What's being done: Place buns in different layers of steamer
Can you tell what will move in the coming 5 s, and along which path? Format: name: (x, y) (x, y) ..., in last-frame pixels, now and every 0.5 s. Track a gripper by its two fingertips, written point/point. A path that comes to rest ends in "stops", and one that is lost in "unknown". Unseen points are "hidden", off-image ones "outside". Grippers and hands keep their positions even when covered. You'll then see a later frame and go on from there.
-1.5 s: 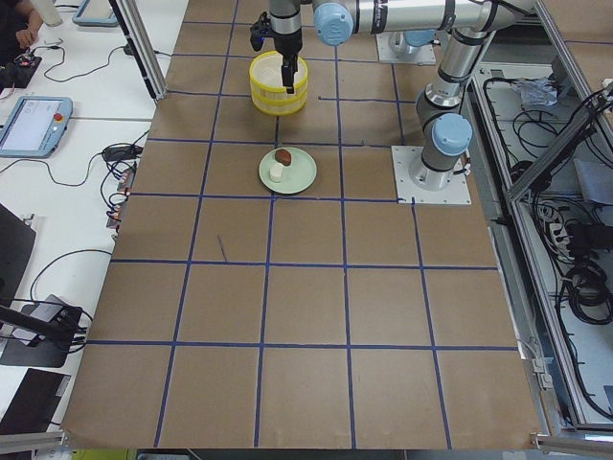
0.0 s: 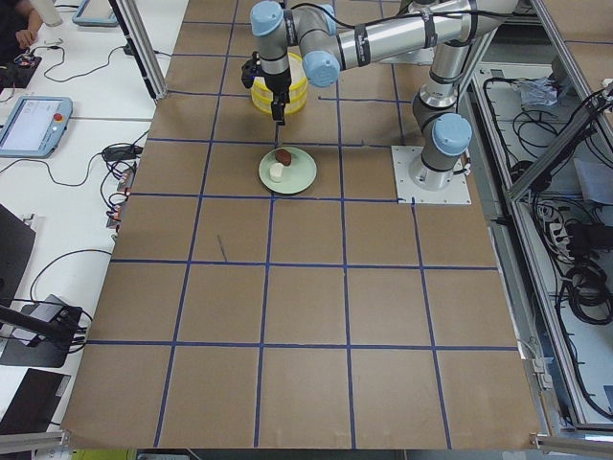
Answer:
white bun: (277, 172) (277, 172) (277, 172) (274, 162) (268, 143) (262, 125) (264, 100) (268, 72) (267, 70) (267, 83) (266, 91)
yellow steamer layer: (279, 76) (279, 76) (279, 76) (278, 65) (276, 46) (274, 26) (278, 13) (283, 4) (284, 2) (284, 2) (279, 13)
left gripper: (281, 126)/(277, 119) (276, 148)/(272, 140) (272, 170)/(268, 162) (268, 169)/(264, 162) (265, 148)/(261, 141) (261, 128)/(258, 120) (264, 102)/(263, 95) (269, 75)/(270, 69) (269, 74)/(270, 68) (263, 78)/(265, 72) (258, 86)/(259, 79)
right gripper: outside outside (276, 63)/(275, 56) (277, 53)/(276, 46) (278, 33)/(277, 26) (279, 13)/(278, 7) outside outside outside outside outside

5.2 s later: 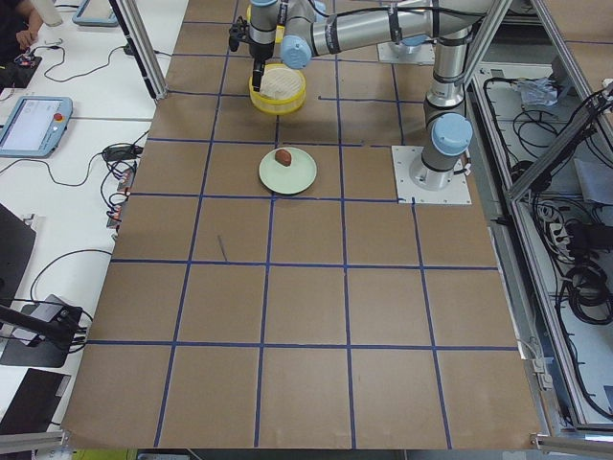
yellow steamer layer: (275, 21) (269, 48) (265, 73) (268, 73) (272, 73) (275, 73) stops
left gripper: (256, 91)/(257, 84) (264, 91)/(263, 83) (272, 90)/(269, 83) (273, 91)/(271, 84) (275, 92)/(272, 85) (276, 93)/(273, 86) (276, 94)/(274, 86) (276, 95)/(274, 87) (278, 96)/(275, 88) (280, 99)/(276, 92) (278, 113)/(275, 105)

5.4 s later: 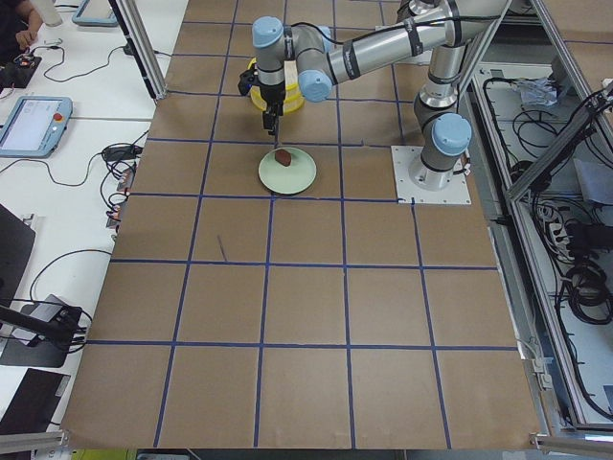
brown bun: (283, 156) (283, 158) (284, 160) (281, 151) (275, 131) (268, 99) (271, 81) (273, 66) (273, 59) stops
left gripper: (272, 135)/(268, 128) (273, 146)/(269, 140) (274, 158)/(270, 151) (272, 151)/(267, 145) (266, 129)/(262, 122) (260, 96)/(257, 90) (263, 73)/(263, 67) (265, 60)/(266, 54) (266, 65)/(266, 58) (273, 73)/(272, 66) (280, 81)/(277, 73)

